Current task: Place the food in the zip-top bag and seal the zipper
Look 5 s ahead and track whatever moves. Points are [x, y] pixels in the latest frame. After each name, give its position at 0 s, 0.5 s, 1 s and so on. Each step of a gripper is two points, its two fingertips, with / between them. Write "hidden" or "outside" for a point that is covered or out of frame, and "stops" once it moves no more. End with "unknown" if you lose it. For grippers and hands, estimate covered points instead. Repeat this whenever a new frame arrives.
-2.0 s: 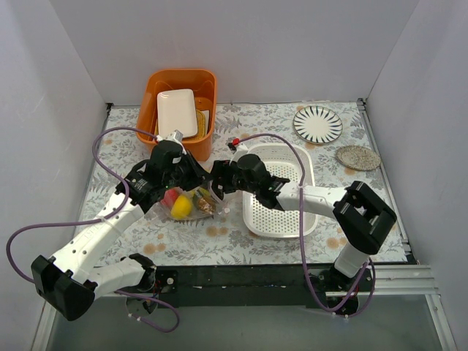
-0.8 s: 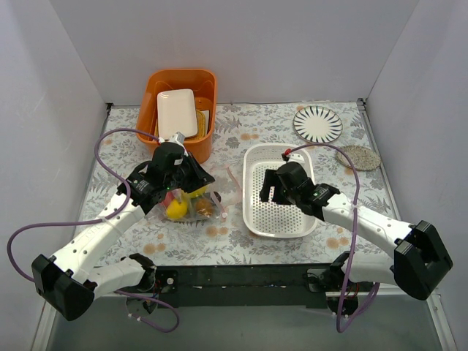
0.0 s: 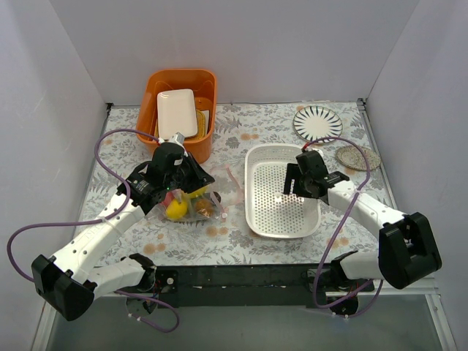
clear zip-top bag: [197, 194] [197, 194] [197, 195] [195, 195] [196, 195] [197, 195] [199, 196] [203, 197] [204, 198] stops
small dark round fruit: [215, 197] [215, 197] [214, 200] [212, 200] [212, 200] [213, 198] [215, 198] [218, 200] [219, 201] [224, 206] [223, 205]
robot's left gripper: [213, 180]/[214, 179] [213, 180]/[214, 179] [211, 181]/[211, 181] [205, 180]/[206, 180] [205, 180]/[206, 179] [217, 187]/[218, 187] [222, 191]/[231, 186] [206, 191]/[224, 180] [200, 196]/[218, 184] [201, 197]/[219, 185] [203, 204]/[217, 194]
robot's right gripper: [286, 190]/[306, 192] [282, 184]/[301, 186] [246, 186]/[256, 186] [230, 195]/[238, 195] [231, 196]/[231, 196] [229, 187]/[229, 187] [230, 189]/[230, 189] [235, 190]/[235, 190] [229, 189]/[240, 189] [225, 193]/[237, 192] [237, 190]/[250, 190]

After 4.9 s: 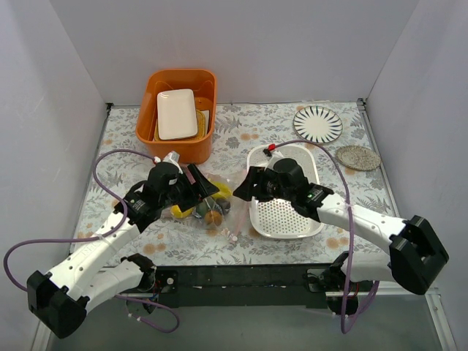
clear zip-top bag: [205, 200] [205, 200] [205, 200] [205, 200] [205, 200] [202, 200] [197, 199] [193, 198] [195, 203] stops
white perforated basket: [285, 192] [285, 192] [285, 192] [285, 192] [285, 192] [285, 192] [279, 194] stops
small dark round fruit: [223, 205] [223, 205] [223, 205] [223, 205] [222, 206] [217, 207] [210, 208] [209, 205] [210, 211] stops
robot's left gripper: [203, 199]/[218, 189] [204, 229]/[216, 216] [214, 240]/[226, 228] [219, 237]/[229, 229] [222, 234]/[228, 229] [213, 226]/[214, 225] [200, 224]/[201, 224] [196, 214]/[197, 213] [193, 201]/[194, 200] [195, 230]/[204, 222] [198, 243]/[209, 235]
robot's right gripper: [234, 192]/[247, 192] [245, 190]/[260, 189] [244, 189]/[259, 188] [245, 189]/[260, 188] [245, 190]/[260, 190] [239, 196]/[253, 195] [227, 201]/[245, 203] [229, 193]/[249, 195] [217, 202]/[235, 205] [221, 199]/[241, 203] [223, 197]/[243, 200]

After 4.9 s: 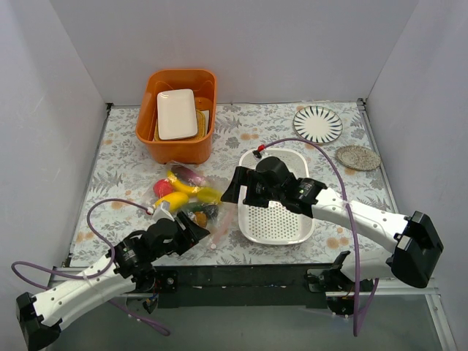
clear zip-top bag: [195, 203] [195, 203] [192, 198] [190, 195] [192, 195] [198, 195] [203, 195] [207, 196] [204, 198] [204, 201] [204, 203]
small dark round fruit: [211, 211] [211, 211] [207, 203] [205, 197] [206, 196] [210, 195] [215, 194] [219, 194] [222, 199] [223, 203] [223, 204]
robot's left gripper: [198, 240]/[208, 232] [205, 237]/[211, 232] [207, 226]/[208, 225] [198, 205]/[198, 204] [201, 200]/[202, 199] [208, 198]/[208, 197] [218, 199]/[218, 199] [219, 200]/[219, 199] [223, 210]/[224, 209] [221, 217]/[221, 217] [220, 218]/[221, 217]
robot's right gripper: [222, 198]/[242, 201] [223, 197]/[243, 199] [221, 197]/[241, 199] [218, 195]/[237, 198] [220, 189]/[238, 197] [229, 176]/[245, 187] [227, 173]/[242, 184] [226, 179]/[243, 189] [233, 182]/[233, 182] [235, 185]/[239, 187] [243, 192]/[257, 197]

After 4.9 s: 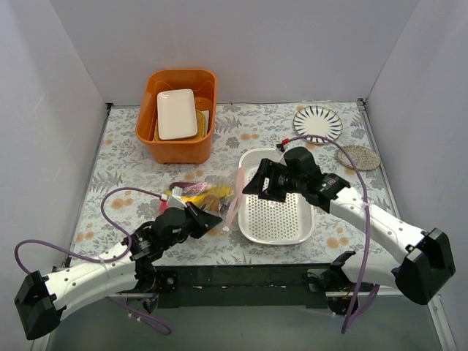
robot's right gripper: [243, 191]/[258, 196] [230, 222]/[238, 224] [226, 222]/[231, 223] [227, 222]/[229, 223] [226, 223]/[228, 223] [225, 224]/[229, 225] [227, 225]/[228, 225] [228, 225]/[229, 225] [227, 222]/[228, 223] stops

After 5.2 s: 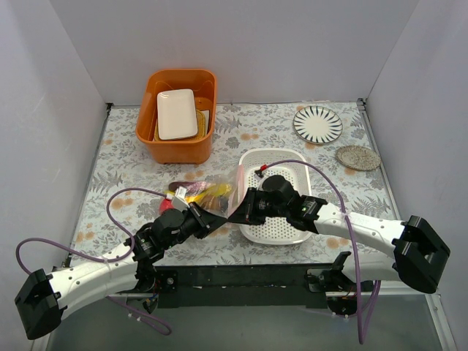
clear zip-top bag: [204, 201] [204, 202] [204, 203] [204, 204] [204, 205] [205, 205] [207, 207] [209, 208] stops
small dark round fruit: [223, 202] [223, 204] [222, 206] [222, 207] [222, 207] [222, 208] [224, 208] [225, 209] stops
robot's left gripper: [226, 220]/[227, 220] [228, 224]/[228, 223] [225, 226]/[226, 226] [225, 229]/[225, 229] [223, 230]/[224, 230] [222, 232]/[222, 232] [219, 235]/[219, 235] [217, 238]/[218, 237] [216, 239]/[217, 238] stops
robot's right gripper: [229, 218]/[230, 218] [230, 219]/[231, 219] [231, 216]/[232, 217] [232, 216]/[233, 216] [233, 213]/[234, 213] [236, 210]/[237, 210] [243, 200]/[244, 201] [249, 194]/[249, 195] [256, 186]/[257, 186] [259, 182]/[260, 182] [264, 173]/[270, 176]

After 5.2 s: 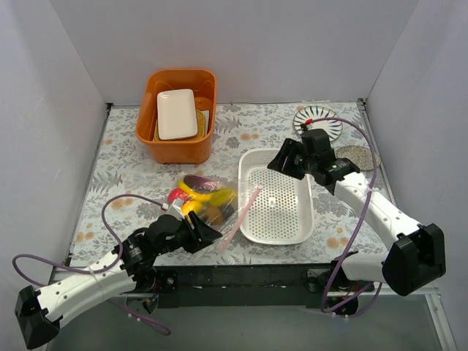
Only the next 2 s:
robot's left gripper: [214, 240]/[221, 234] [197, 227]/[213, 212] [179, 194]/[204, 183] [147, 159]/[170, 144] [125, 181]/[145, 164]
robot's right gripper: [269, 166]/[280, 170] [293, 174]/[309, 177] [303, 172]/[320, 174] [307, 175]/[326, 178] [326, 173]/[352, 176]

